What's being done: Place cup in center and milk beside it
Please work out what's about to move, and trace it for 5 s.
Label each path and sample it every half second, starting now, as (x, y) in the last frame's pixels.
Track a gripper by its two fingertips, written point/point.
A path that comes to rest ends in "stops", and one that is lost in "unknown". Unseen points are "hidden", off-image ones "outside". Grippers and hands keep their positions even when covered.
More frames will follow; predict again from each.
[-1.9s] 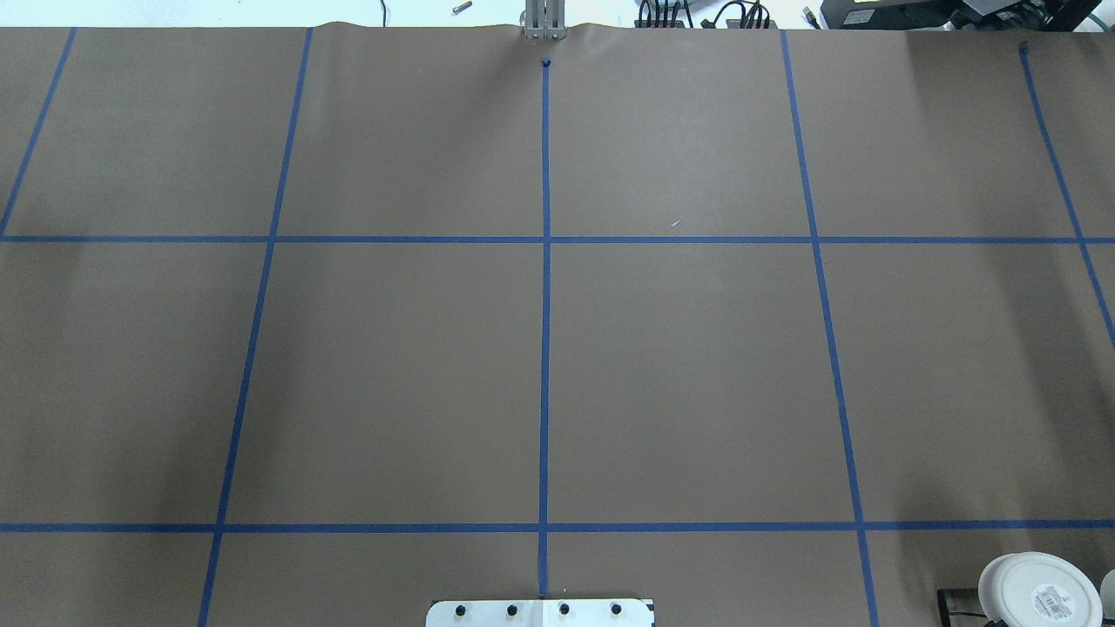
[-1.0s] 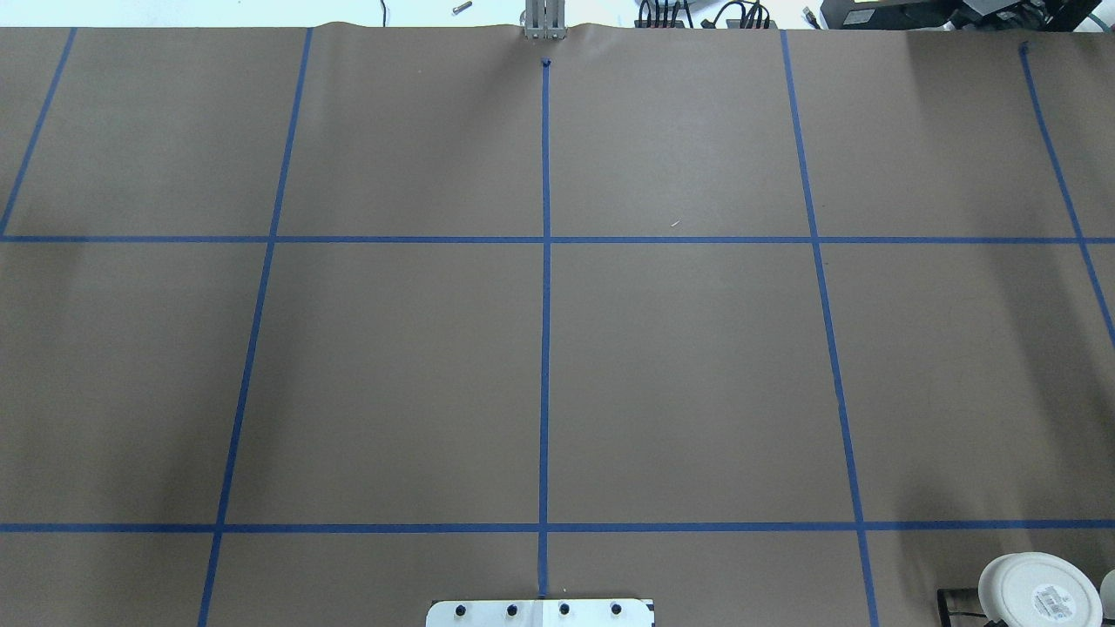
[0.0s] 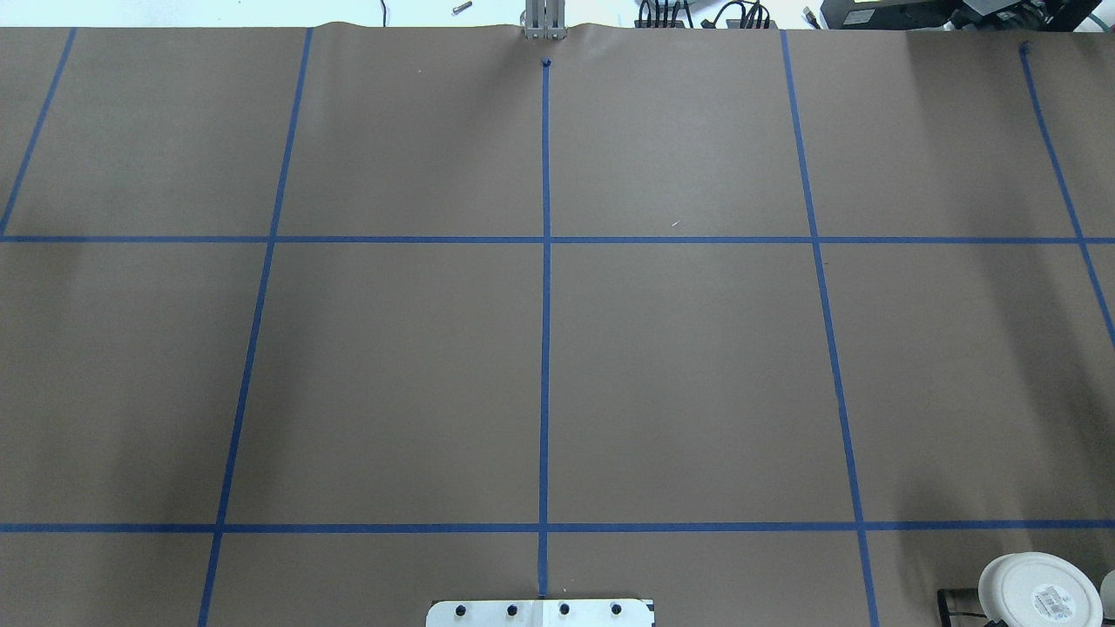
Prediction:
white mug: hidden hidden hidden hidden hidden hidden hidden hidden hidden (1110, 218) (1035, 167)

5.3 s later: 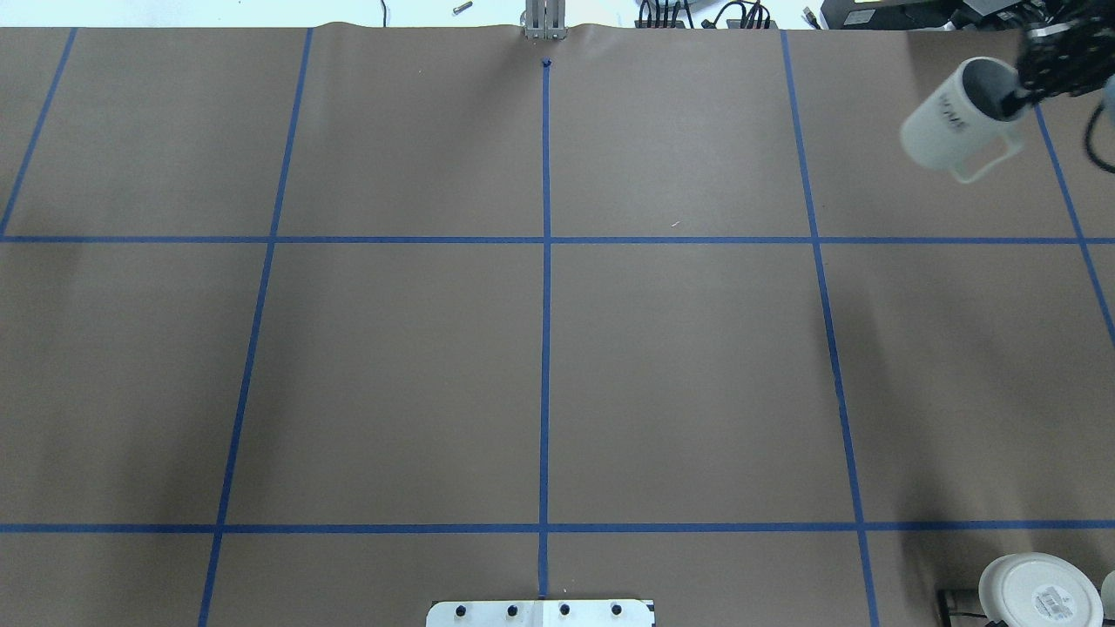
white mug: (963, 118) (738, 162) (611, 195) (588, 215) (577, 230) stops
right gripper: (1005, 103)/(1014, 111) (770, 150)/(780, 157) (637, 184)/(647, 191) (610, 200)/(621, 207) (595, 214)/(611, 220) (567, 195)/(622, 203) (598, 156)/(673, 168) (694, 147)/(768, 160) (749, 153)/(822, 164) (753, 161)/(826, 171) (750, 167)/(823, 175)

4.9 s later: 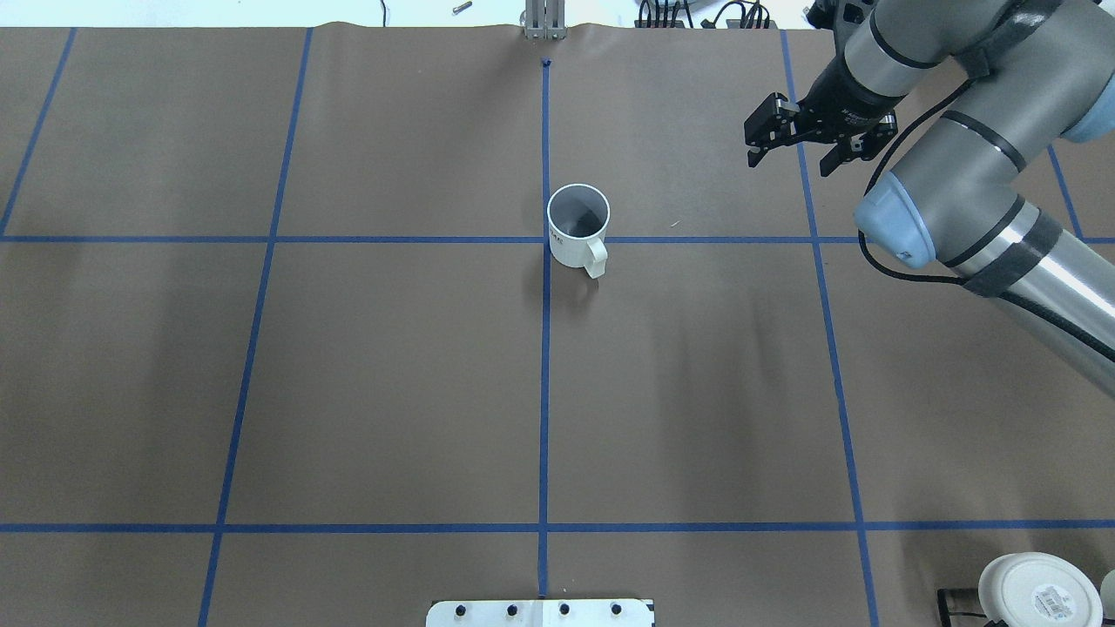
right gripper: (751, 165)/(824, 174) (748, 169)/(821, 178) (746, 173)/(818, 182) (743, 177)/(816, 185) (740, 181)/(813, 189) (738, 184)/(810, 192) stops

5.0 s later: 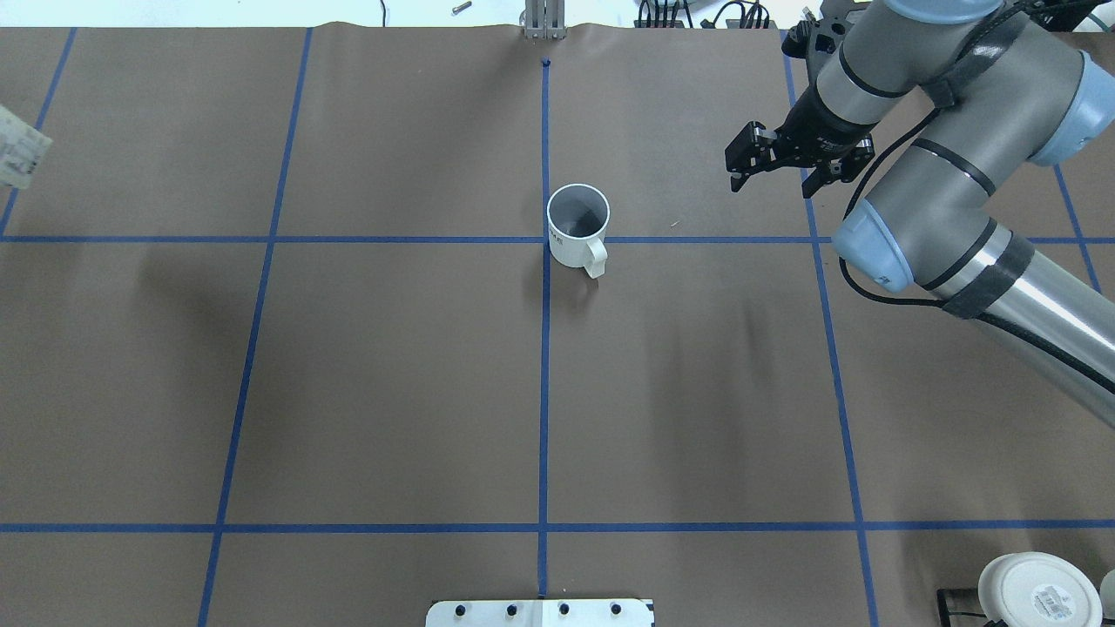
blue and white milk carton: (7, 143) (184, 165) (362, 187) (461, 201) (483, 207) (505, 212) (514, 209) stops
left gripper: outside outside (399, 167)/(458, 159) (413, 171)/(472, 163) (440, 179)/(498, 171) (467, 186)/(525, 179) (451, 183)/(532, 169) (335, 160)/(416, 145) (165, 152)/(244, 139) outside outside
right gripper: (733, 190)/(805, 197) (781, 177)/(852, 184) (828, 163)/(900, 170) (859, 159)/(930, 166) (872, 162)/(943, 170) (885, 165)/(956, 174) (888, 166)/(959, 175) (919, 170)/(991, 179) (988, 175)/(1057, 184) (1061, 171)/(1113, 179) outside

